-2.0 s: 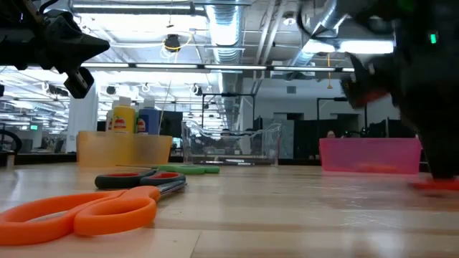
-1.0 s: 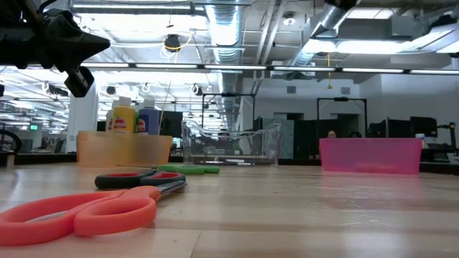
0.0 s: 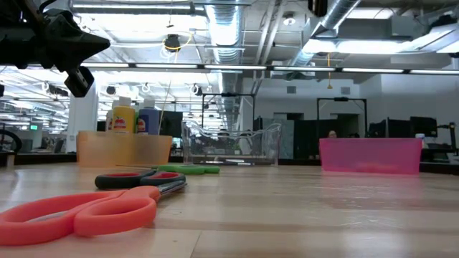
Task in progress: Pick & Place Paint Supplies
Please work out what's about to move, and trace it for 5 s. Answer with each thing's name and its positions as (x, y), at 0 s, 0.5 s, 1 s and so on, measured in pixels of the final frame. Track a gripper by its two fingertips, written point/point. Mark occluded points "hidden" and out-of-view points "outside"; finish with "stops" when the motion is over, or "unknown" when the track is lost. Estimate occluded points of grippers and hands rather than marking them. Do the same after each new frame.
red scissors: (313, 3) (276, 26) (333, 87) (362, 134) (367, 157) (367, 166) stops
green scissors: (181, 169) (181, 169) (181, 169) (181, 169) (181, 169) (181, 169) (181, 169) (181, 169) (181, 169) (182, 169) (191, 143)
robot's right gripper: outside (285, 40)/(285, 41) (354, 94)/(354, 94) (383, 134)/(383, 134) (388, 159)/(388, 159) (376, 151)/(385, 148) (289, 71)/(300, 77) (215, 122)/(227, 123) (198, 166)/(210, 165) (207, 175)/(211, 175) (208, 157)/(209, 157)

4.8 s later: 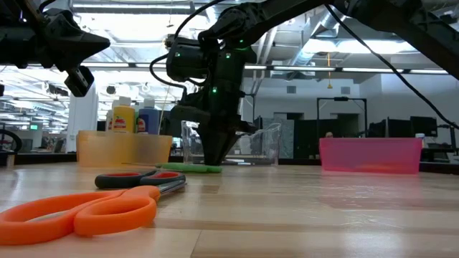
green scissors: (184, 168) (202, 105) hidden hidden hidden hidden (399, 19) (368, 101) (357, 140) (358, 154) (360, 161)
robot's right gripper: (209, 172)/(210, 172) (218, 114)/(218, 115) outside outside outside outside (367, 43)/(367, 43) (382, 115)/(383, 115) (377, 146)/(381, 145) (371, 155)/(375, 154) (375, 155)/(383, 153)

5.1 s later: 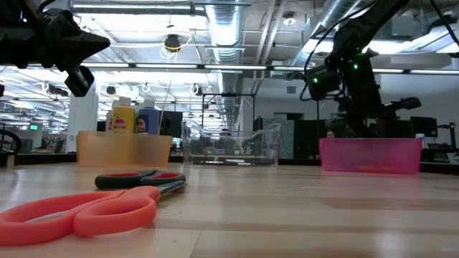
black and red scissors: (141, 178) (141, 178) (141, 178) (141, 178) (141, 177) (142, 171) (142, 167) (138, 167) (129, 173) (127, 176) (127, 176)
orange scissors: (90, 212) (90, 212) (90, 212) (90, 212) (89, 211) (87, 206) stops
robot's left gripper: (109, 42)/(109, 41) (109, 42)/(109, 41) (110, 44)/(110, 43) (111, 49)/(111, 49) (113, 57)/(113, 56) (113, 60)/(113, 59) (120, 71)/(120, 71) (119, 55)/(119, 54) stops
robot's right gripper: (371, 153)/(382, 151) (284, 80)/(300, 90) (210, 98)/(233, 112) (162, 147)/(195, 157) (169, 181)/(196, 186) (180, 184)/(185, 185) (173, 181)/(176, 182) (172, 179)/(173, 179) (170, 143)/(171, 144) (170, 143)/(188, 149) (154, 168)/(181, 175)

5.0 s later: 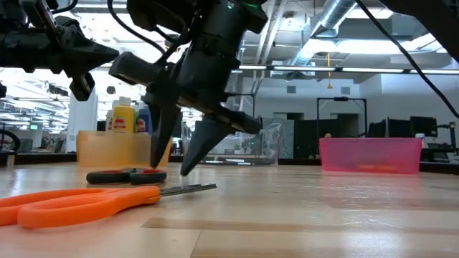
black and red scissors: (127, 176) (166, 176) (183, 176) (186, 172) (245, 50) hidden hidden hidden (376, 39) (390, 82) (382, 119)
robot's right gripper: (154, 168)/(181, 175) (214, 202)/(230, 202) (241, 200)/(244, 200) (237, 182)/(239, 182) (260, 82)/(261, 82) outside outside outside (392, 55)/(393, 56) (420, 98)/(421, 98) (408, 119)/(409, 119)

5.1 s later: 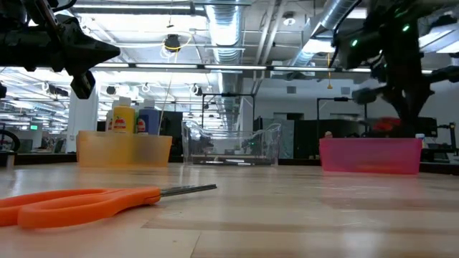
black and red scissors: (379, 125) (379, 141) (379, 157) stops
robot's right gripper: (406, 126)/(408, 126) (407, 134)/(410, 133) (399, 137)/(406, 135) (340, 109)/(356, 111) (225, 34)/(234, 57) (121, 56)/(154, 95) (58, 8)/(108, 64) outside/(65, 41) outside/(30, 12) outside/(11, 159) (34, 245)/(82, 213)

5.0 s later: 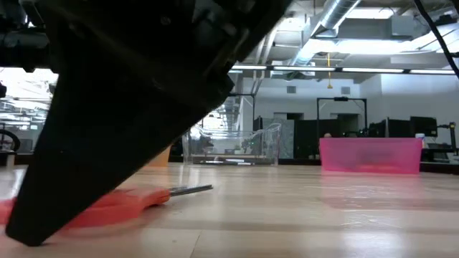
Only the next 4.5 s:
orange scissors: (93, 205) (159, 199) (174, 196) (176, 196) (176, 196) (177, 195) (181, 157) (183, 0) hidden hidden
robot's right gripper: (34, 245)/(82, 213) outside/(114, 256) (119, 190)/(119, 190) outside (257, 120)/(235, 120) (253, 218)/(236, 207) (250, 210)/(247, 208) (224, 19)/(224, 19) outside outside

